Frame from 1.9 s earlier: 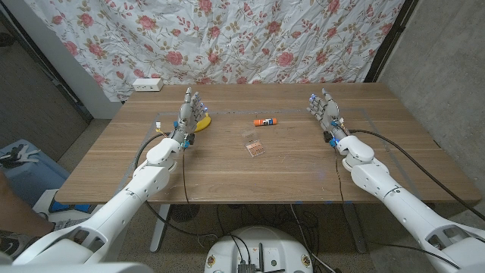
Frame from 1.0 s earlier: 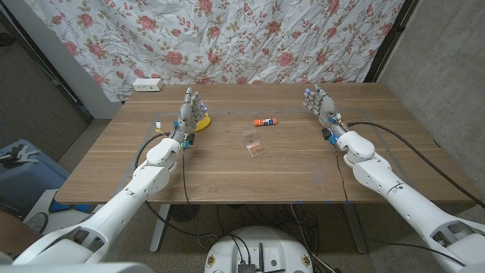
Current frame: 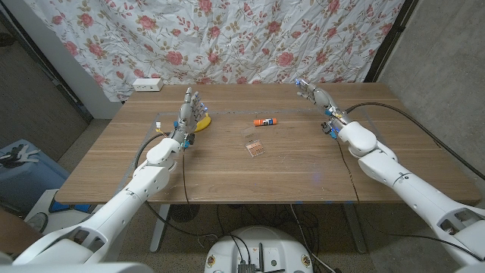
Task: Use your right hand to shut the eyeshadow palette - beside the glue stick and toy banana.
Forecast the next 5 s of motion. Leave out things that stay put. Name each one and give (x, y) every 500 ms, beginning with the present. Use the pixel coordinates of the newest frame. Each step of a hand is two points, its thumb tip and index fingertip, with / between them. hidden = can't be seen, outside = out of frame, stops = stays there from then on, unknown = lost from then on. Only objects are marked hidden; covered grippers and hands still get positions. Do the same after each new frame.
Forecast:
right robot hand: (301, 80)/(296, 81) (293, 79)/(289, 79) (283, 82)/(281, 80) (273, 85)/(272, 82) (262, 88)/(262, 85) (251, 92)/(252, 87) (244, 97)/(247, 92) (238, 101)/(242, 98) (233, 108)/(241, 105) (234, 113)/(243, 111) (235, 117)/(245, 116)

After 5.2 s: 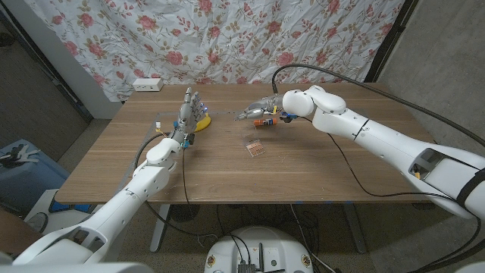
right robot hand: (235, 119)/(246, 118) (233, 122)/(245, 121) (232, 124)/(245, 125) (231, 125)/(246, 129) (230, 125)/(247, 130) (230, 125)/(248, 130) (230, 125)/(249, 130) (231, 124)/(250, 130) stops

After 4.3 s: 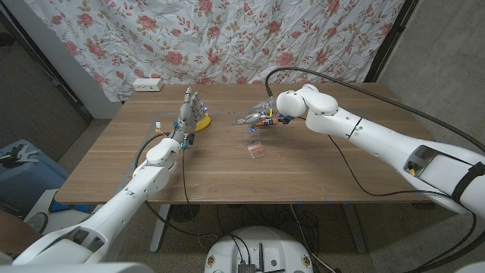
right robot hand: (232, 124)/(252, 130) (233, 124)/(253, 130) (234, 124)/(253, 130) (236, 124)/(255, 130) (237, 126)/(255, 132) (239, 128)/(256, 133) (239, 130)/(257, 136) (241, 132)/(258, 138) (242, 134)/(258, 140) stops

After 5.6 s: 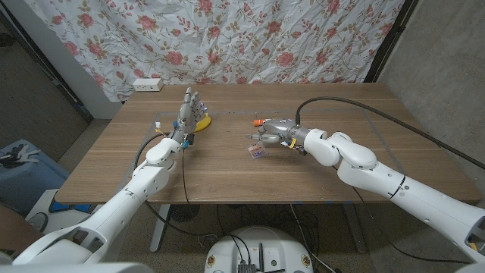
right robot hand: (246, 136)/(258, 139) (248, 138)/(257, 136) (250, 141)/(256, 136) (253, 148)/(255, 138) (254, 155)/(255, 142) (253, 161)/(255, 145) (253, 163)/(255, 148) stops

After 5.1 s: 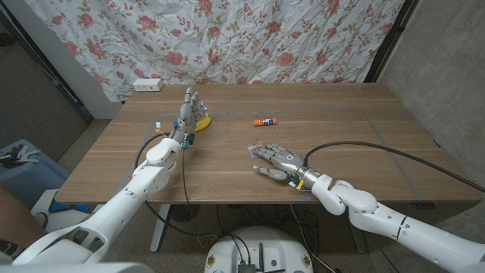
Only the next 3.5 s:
right robot hand: (254, 167)/(255, 152) (252, 165)/(255, 151) (251, 162)/(253, 146) (252, 153)/(253, 140) (254, 144)/(254, 134) (260, 132)/(260, 124) (267, 120)/(266, 115) (271, 113)/(269, 109)

